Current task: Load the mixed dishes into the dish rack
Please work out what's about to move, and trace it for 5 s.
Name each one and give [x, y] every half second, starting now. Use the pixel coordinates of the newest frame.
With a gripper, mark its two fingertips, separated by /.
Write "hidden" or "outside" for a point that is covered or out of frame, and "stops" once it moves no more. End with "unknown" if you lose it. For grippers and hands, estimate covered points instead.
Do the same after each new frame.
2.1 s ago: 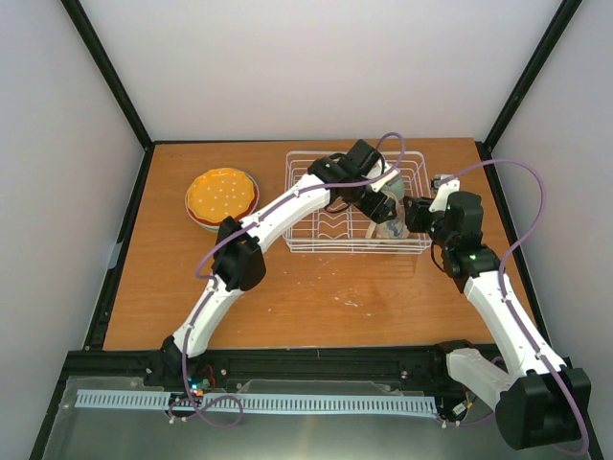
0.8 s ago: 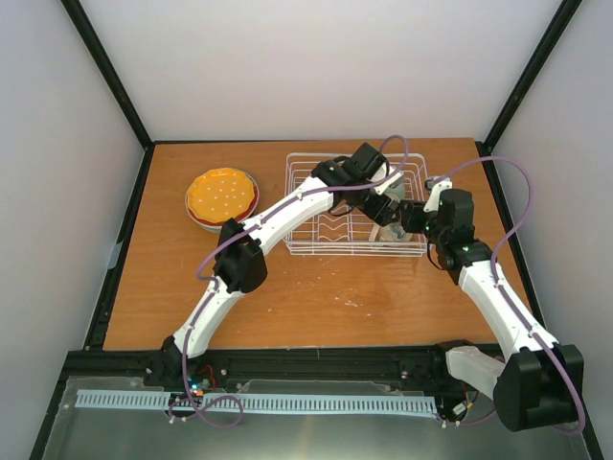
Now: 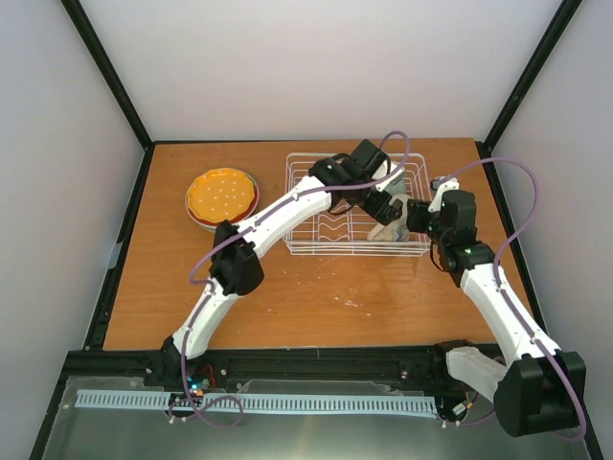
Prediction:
orange polka-dot plate: [221, 195] [221, 195] [221, 195] [222, 195] [222, 195] [223, 194] [227, 191] [233, 182] [242, 163] [263, 159] [263, 158]
robot's left gripper: [374, 196]/[401, 216] [207, 112]/[232, 113] [178, 185]/[192, 182] [178, 196]/[191, 194] [184, 200]/[194, 198] [192, 203]/[198, 202] [197, 198]/[199, 198] [198, 182]/[201, 182] [207, 169]/[209, 168] [223, 155]/[225, 155] [227, 159]/[228, 159]
robot's right gripper: [410, 201]/[425, 203] [425, 193]/[442, 196] [399, 194]/[415, 194] [397, 193]/[413, 193] [394, 190]/[410, 190] [389, 190]/[405, 190] [384, 191]/[400, 191] [362, 193]/[376, 191] [330, 188]/[344, 184] [301, 183]/[307, 179] [295, 165]/[300, 161]

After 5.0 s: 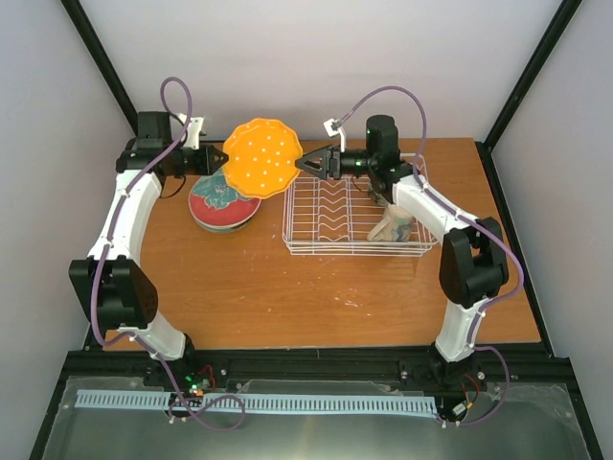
orange polka-dot plate: [262, 158] [278, 165] [280, 164] [287, 164] [300, 166] [317, 159] [321, 159] [322, 166] [321, 163] [326, 164] [328, 168]
robot's left gripper: [227, 158]/[229, 158] [241, 159]/[243, 160] [242, 156]/[246, 157] [247, 154]/[251, 155] [247, 147]/[257, 149] [241, 142]/[253, 144] [241, 148]/[251, 150] stops
robot's right gripper: [295, 164]/[300, 160] [288, 165]/[290, 163] [291, 164]/[294, 162] [299, 163]/[302, 160] [308, 166]/[312, 162] [328, 157]/[332, 151] [338, 154]/[340, 147] [334, 164]/[336, 158] [331, 160]/[333, 154] [340, 160]/[342, 154] [338, 164]/[340, 158]

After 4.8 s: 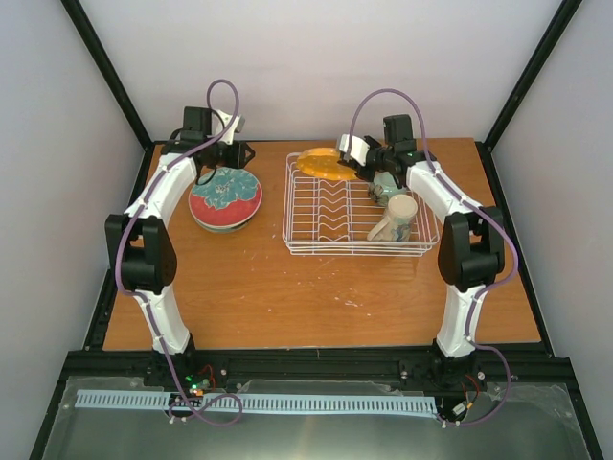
robot's left gripper: [243, 152]/[253, 154] [244, 153]/[254, 155] [244, 152]/[255, 154] [244, 152]/[256, 154] [244, 152]/[256, 154] [244, 152]/[256, 154] [220, 150]/[234, 152] [180, 190]/[191, 187] [181, 201]/[191, 199] [188, 198]/[195, 197] [196, 198]/[197, 197]
robot's right gripper: [340, 162]/[341, 156] [338, 172]/[340, 166] [338, 172]/[339, 166] [333, 177]/[336, 167] [331, 185]/[338, 164] [331, 172]/[344, 151] [336, 144]/[356, 124] [363, 111]/[392, 99] [357, 134]/[382, 125] [354, 136]/[378, 128] [354, 137]/[376, 128]

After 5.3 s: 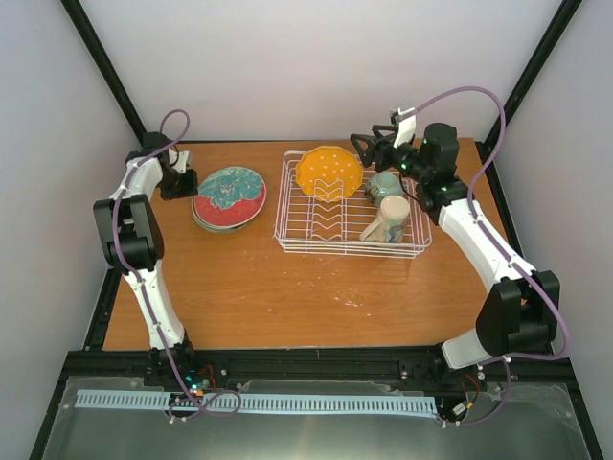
white wire dish rack: [352, 202] [352, 202] [352, 202] [354, 203] [357, 203] [358, 203] [359, 203] [359, 203] [366, 203] [376, 203] [376, 203]
cream patterned mug: [389, 221] [389, 221] [389, 221] [391, 221] [395, 220] [396, 220] [396, 220] [397, 220] [406, 220] [421, 219] [421, 219]
green ceramic cup: [384, 189] [384, 189] [384, 189] [386, 188] [387, 188] [388, 188] [388, 188] [389, 188] [397, 188] [412, 188] [412, 188]
orange polka-dot plate: [329, 173] [329, 173] [329, 173] [330, 173] [333, 173] [333, 173] [334, 173] [335, 173] [341, 173] [351, 173] [351, 173]
robot's left gripper: [197, 193]/[197, 193] [193, 189]/[202, 187] [201, 199]/[208, 198] [195, 190]/[203, 189] [195, 190]/[204, 189] [195, 186]/[204, 185] [194, 182]/[203, 181] [189, 175]/[198, 174] [186, 174]/[196, 173] stops
robot's right gripper: [351, 137]/[372, 129] [295, 154]/[313, 141] [223, 220]/[238, 203] [236, 237]/[254, 224] [259, 203]/[282, 194] [251, 195]/[273, 187] [255, 195]/[278, 187] [252, 192]/[275, 186] [264, 195]/[287, 188] [262, 196]/[284, 190] [264, 219]/[285, 215]

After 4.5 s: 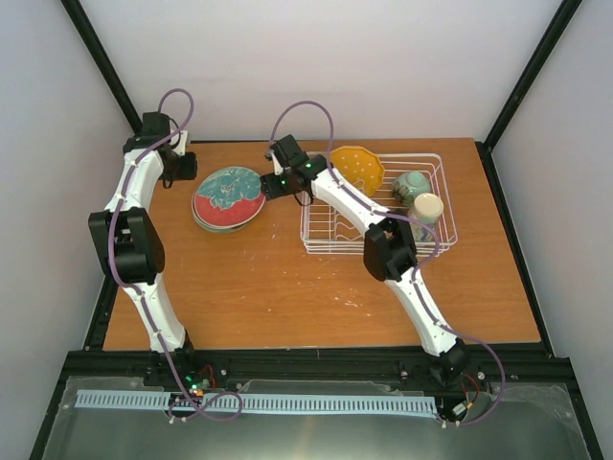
black and white petal-patterned plate: hidden [229, 196] [228, 197] [222, 200] stops
robot's left gripper: [186, 174]/[196, 173] [186, 172]/[196, 171] [185, 170]/[195, 169] [185, 170]/[195, 169] [185, 170]/[195, 169] [187, 169]/[199, 168] [183, 173]/[194, 171] [193, 187]/[203, 185] [192, 196]/[202, 194] [200, 199]/[208, 196] [205, 196]/[209, 193]
robot's right gripper: [264, 194]/[285, 188] [264, 219]/[285, 216] [258, 210]/[274, 209] [262, 204]/[263, 204] [259, 206]/[260, 206] [260, 195]/[261, 195] [261, 192]/[262, 192] stops

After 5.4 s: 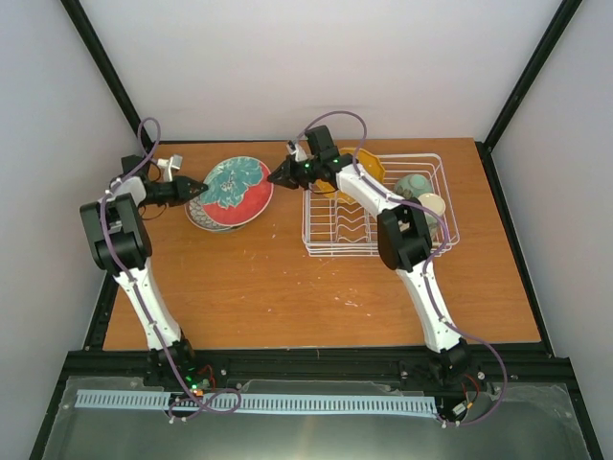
red and teal floral plate: [237, 192] [239, 184] [241, 176] [245, 167] [250, 162] [253, 162] [270, 159] [305, 152] [338, 154] [350, 173] [350, 184]
robot's left gripper: [206, 190]/[209, 187] [215, 186]/[216, 185] [219, 181]/[220, 180] [217, 157]/[219, 157] [220, 151]/[221, 151] [234, 146]/[237, 146] [234, 139]/[238, 140] [223, 132]/[227, 133] [220, 139]/[223, 139] [222, 148]/[225, 148] [221, 149]/[224, 149]
robot's right gripper: [267, 180]/[268, 181] [272, 177]/[273, 178] [276, 174]/[277, 174] [268, 160]/[271, 163] [265, 161]/[266, 162] [269, 157]/[271, 157] [284, 148]/[286, 147] [319, 150]/[322, 145] [361, 143]/[363, 138] [364, 164]/[365, 159] [363, 181]/[364, 176]

